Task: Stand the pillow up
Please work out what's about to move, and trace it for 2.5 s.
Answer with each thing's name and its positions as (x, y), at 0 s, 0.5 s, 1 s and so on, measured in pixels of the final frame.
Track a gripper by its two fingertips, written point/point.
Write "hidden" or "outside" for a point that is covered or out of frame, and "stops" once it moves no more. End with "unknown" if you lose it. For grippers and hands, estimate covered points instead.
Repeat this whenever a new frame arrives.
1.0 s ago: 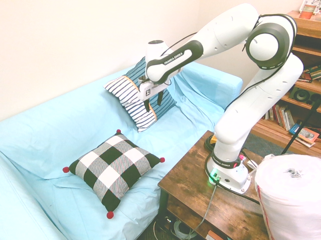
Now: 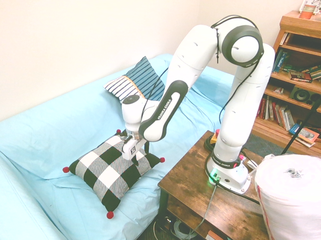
black and white checkered pillow: (113, 169) (113, 169) (113, 168) (105, 163) (89, 143) (80, 137)
robot gripper: (137, 166)/(147, 154) (140, 190)/(149, 178) (133, 193)/(143, 181) (122, 181)/(133, 169) (92, 142)/(104, 132) (81, 127)/(94, 119)

